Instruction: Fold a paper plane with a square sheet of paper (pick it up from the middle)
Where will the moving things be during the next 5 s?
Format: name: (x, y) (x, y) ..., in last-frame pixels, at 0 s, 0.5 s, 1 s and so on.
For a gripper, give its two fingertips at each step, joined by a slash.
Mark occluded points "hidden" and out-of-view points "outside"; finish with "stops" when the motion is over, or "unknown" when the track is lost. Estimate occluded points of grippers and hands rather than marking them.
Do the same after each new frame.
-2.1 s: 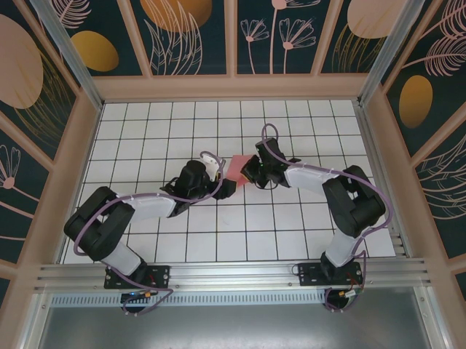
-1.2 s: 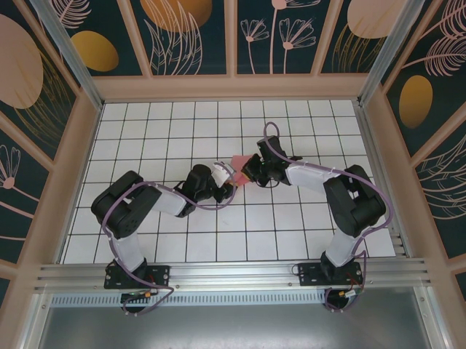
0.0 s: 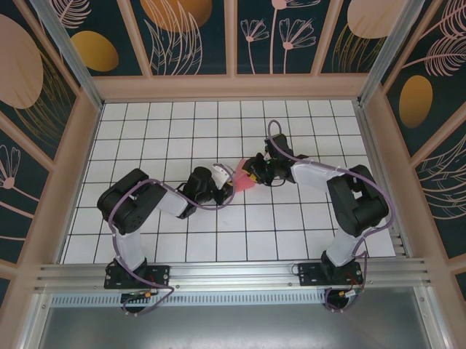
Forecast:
robot's right gripper: (244, 170)/(249, 175) (244, 173)/(247, 176) (243, 175)/(245, 177) (242, 170)/(250, 176) (248, 178)/(254, 183) (245, 178)/(250, 181) stops

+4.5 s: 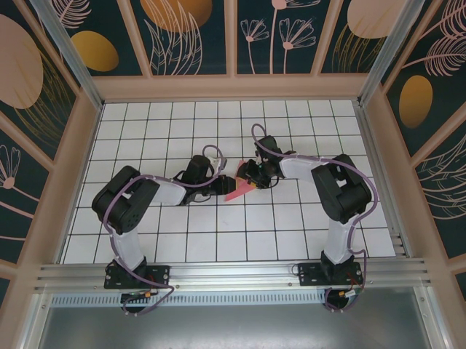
robot's right gripper: (240, 178)/(249, 183) (241, 178)/(249, 183) (244, 180)/(249, 184) (241, 179)/(249, 184) (240, 179)/(249, 184) (240, 179)/(248, 184) (241, 179)/(249, 184) (242, 180)/(249, 184) (242, 180)/(249, 184) (241, 174)/(247, 178) (239, 174)/(240, 175)

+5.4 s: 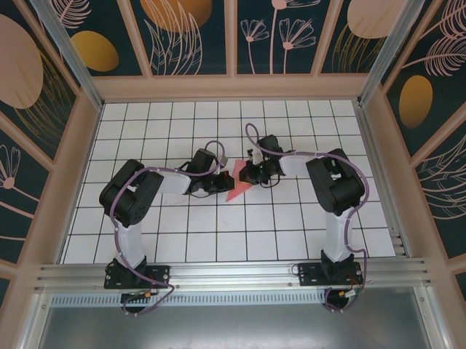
robot's left gripper: (234, 186)/(234, 186) (234, 186)/(234, 186) (233, 187)/(234, 187) (233, 187)/(233, 187) (233, 187)/(233, 187) (233, 187)/(233, 187) (233, 187)/(233, 187) (233, 187)/(233, 187) (233, 174)/(236, 174) (233, 189)/(236, 188) (231, 192)/(234, 192)
robot's right gripper: (239, 180)/(240, 180) (244, 172)/(245, 172) (242, 172)/(243, 172) (238, 180)/(238, 180) (246, 170)/(246, 170) (256, 159)/(257, 159) (253, 155)/(253, 155) (240, 174)/(240, 174) stops

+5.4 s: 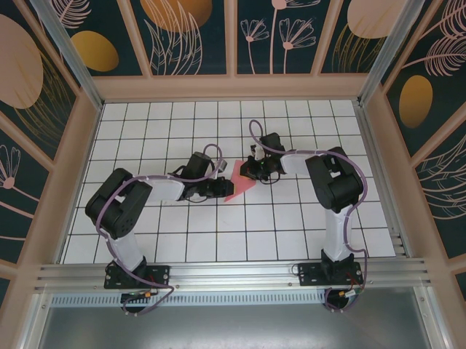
robot's left gripper: (232, 191)/(235, 191) (231, 195)/(234, 195) (230, 197)/(233, 197) (229, 199)/(230, 199) (224, 201)/(224, 201) (229, 194)/(229, 194) stops
robot's right gripper: (240, 175)/(241, 175) (240, 175)/(241, 175) (240, 175)/(241, 175) (240, 175)/(241, 175) (241, 175)/(241, 175) (240, 175)/(241, 175) (240, 175)/(241, 175) (238, 174)/(239, 174) (232, 185)/(232, 185) stops

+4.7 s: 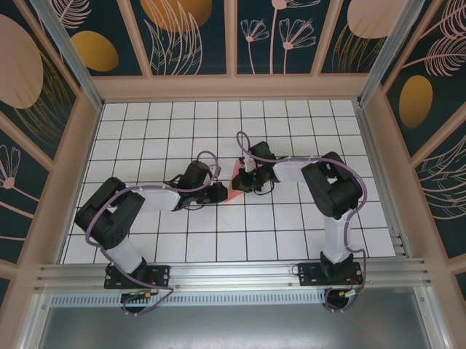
robot's left gripper: (227, 195)/(228, 195) (228, 197)/(229, 197) (228, 197)/(228, 197) (228, 197)/(228, 197) (228, 197)/(228, 197) (228, 197)/(228, 197) (228, 197)/(228, 197) (228, 197)/(228, 197) (229, 182)/(234, 181) (237, 179)/(238, 179) (235, 183)/(236, 183)
robot's right gripper: (232, 189)/(233, 189) (232, 189)/(233, 189) (232, 191)/(232, 191) (232, 191)/(233, 191) (245, 172)/(245, 172) (232, 183)/(232, 183) (243, 174)/(243, 174) (256, 153)/(256, 153) (256, 161)/(261, 165) (246, 166)/(248, 167) (251, 165)/(252, 165)

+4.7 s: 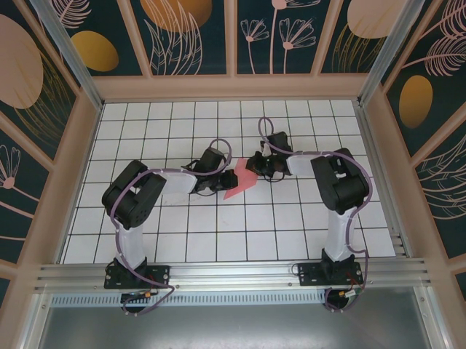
pink sheet of paper: (244, 176) (244, 176) (243, 176) (243, 175) (242, 175) (241, 175) (237, 168) (235, 160) (233, 153) (231, 146) (230, 145)
robot's left gripper: (236, 183)/(237, 182) (235, 183)/(236, 183) (234, 181)/(239, 180) (234, 168)/(239, 167) (228, 171)/(234, 169) (214, 175)/(224, 171) (200, 164)/(220, 158) (207, 154)/(222, 150) (221, 155)/(228, 150) (223, 153)/(226, 152) (224, 152)/(225, 152)
robot's right gripper: (246, 167)/(248, 168) (258, 160)/(259, 161) (261, 154)/(264, 156) (249, 162)/(255, 167) (246, 167)/(251, 172) (239, 169)/(242, 172) (236, 167)/(237, 167) (235, 145)/(235, 145) (233, 140)/(233, 140) (232, 143)/(232, 143) (237, 139)/(241, 144)

